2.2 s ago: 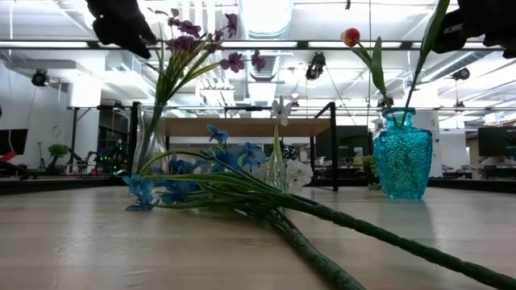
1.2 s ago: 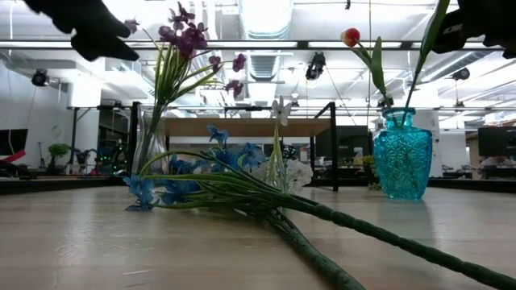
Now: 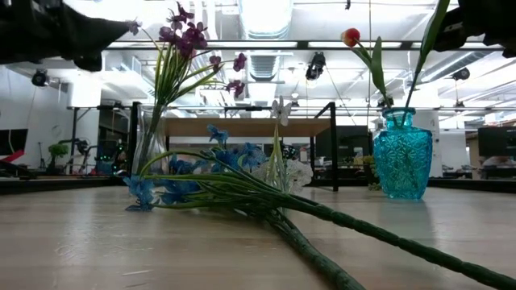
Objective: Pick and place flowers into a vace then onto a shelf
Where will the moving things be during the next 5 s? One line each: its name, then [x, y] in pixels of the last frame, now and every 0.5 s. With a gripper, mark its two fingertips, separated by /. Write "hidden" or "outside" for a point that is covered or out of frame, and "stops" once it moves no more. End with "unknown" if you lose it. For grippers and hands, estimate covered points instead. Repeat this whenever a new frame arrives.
robot's left gripper: [126, 31]/[126, 31] [119, 30]/[119, 30] [119, 33]/[119, 33] [122, 37]/[122, 37] [122, 43]/[122, 43] stops
robot's right gripper: outside outside outside outside [470, 25]/[450, 53] [502, 35]/[480, 68] outside outside outside outside [261, 84]/[293, 104]

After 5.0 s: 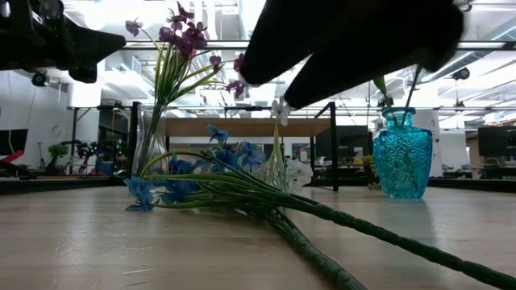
blue flower bunch: [270, 196] [270, 196] [269, 194] [265, 191] [258, 182] [250, 173] [237, 96] [224, 19] hidden hidden hidden
white flower bunch: [282, 209] [282, 209] [282, 209] [279, 210] [262, 210] [246, 211] [237, 210] [228, 210] stops
robot's right gripper: [261, 84]/[293, 104] [287, 183]/[311, 180] [306, 217]/[328, 208] [294, 212]/[311, 206] [283, 209]/[299, 203] [276, 190]/[280, 189] [280, 119]/[281, 119] outside outside outside outside

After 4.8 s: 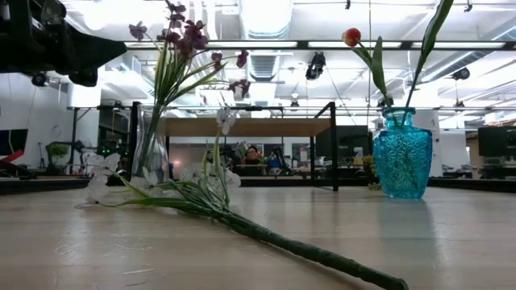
blue flower bunch: hidden hidden hidden [353, 9] [348, 19] [337, 32] [330, 44] [333, 54] [338, 55] [342, 53] [345, 57]
dark red tulip with long leaf: [419, 68] [419, 68] [419, 68] [420, 69] [421, 69] [421, 70] [424, 71] [428, 74] [430, 76] [430, 77] [434, 81]
robot's right gripper: outside outside outside [345, 4]/[345, 4] [350, 32]/[350, 32] [343, 46]/[344, 46] [342, 66]/[342, 66] [353, 80]/[354, 80] [350, 73]/[350, 73] [353, 73]/[354, 72] [355, 76]/[355, 76]

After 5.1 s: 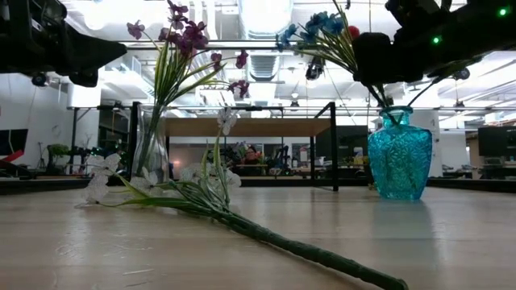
blue flower bunch: [345, 58] [347, 64] [348, 55] [349, 46] [351, 36] [319, 47] [303, 56] [294, 64] [294, 64] stops
turquoise glass vase: [399, 155] [398, 155] [394, 155] [390, 154] [385, 154] [375, 154] [370, 155] stops
red-orange tulip: [381, 89] [381, 90] [382, 89] [384, 87] [385, 85] [381, 87] [370, 87] stops
dark red tulip with long leaf: [435, 81] [438, 87] [435, 85] [433, 84] [431, 82] [409, 77] [396, 68] stops
robot's right gripper: [355, 79]/[356, 78] [359, 88]/[360, 88] [358, 91]/[358, 91] [348, 83]/[359, 83] [337, 78]/[346, 76] [330, 70]/[339, 69] [321, 52]/[334, 52] [314, 45]/[326, 46] [305, 42]/[318, 41] [292, 55]/[309, 55] [296, 70]/[310, 67]

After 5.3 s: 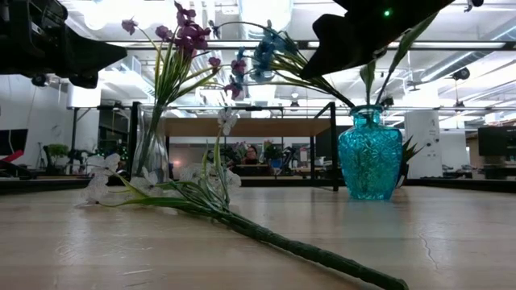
blue flower bunch: [292, 69] [300, 61] [308, 53] [316, 45] [325, 40] [330, 40] [328, 49] [325, 55] [323, 60] [324, 60] [326, 64]
dark red tulip with long leaf: [392, 69] [392, 69] [392, 69] [392, 69] [392, 69] [393, 69] [391, 69] [384, 69] [378, 69] [373, 69] [373, 69]
robot's right gripper: [301, 77]/[314, 74] [305, 76]/[311, 75] [303, 63]/[303, 63] [316, 43]/[316, 43] [326, 36]/[326, 36] [329, 33]/[329, 33] [337, 50]/[337, 50] [336, 62]/[336, 62] [337, 68]/[337, 68] [339, 75]/[339, 75] [334, 71]/[340, 73]

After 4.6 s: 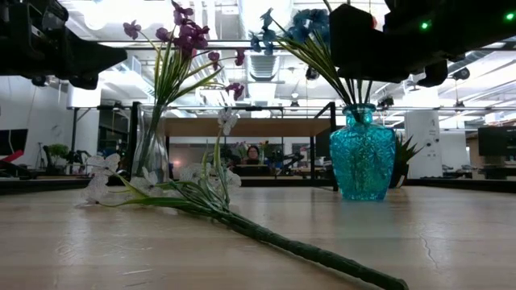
blue flower bunch: [325, 60] [326, 64] [331, 64] [335, 64] [340, 64] stops
robot's left gripper: [123, 57]/[123, 57] [123, 57]/[123, 57] [123, 57]/[123, 57] [123, 57]/[123, 57] [123, 57]/[123, 57] [123, 57]/[123, 57] [123, 53]/[123, 53] [123, 49]/[123, 49] [125, 52]/[125, 52] [125, 51]/[125, 51] [125, 35]/[114, 13]
robot's right gripper: [340, 75]/[340, 75] [330, 68]/[341, 70] [334, 36]/[354, 42] outside/[372, 4] outside outside outside/[442, 16] [443, 27]/[427, 37] [427, 44]/[420, 49] [430, 52]/[429, 52] [429, 53]/[429, 53]

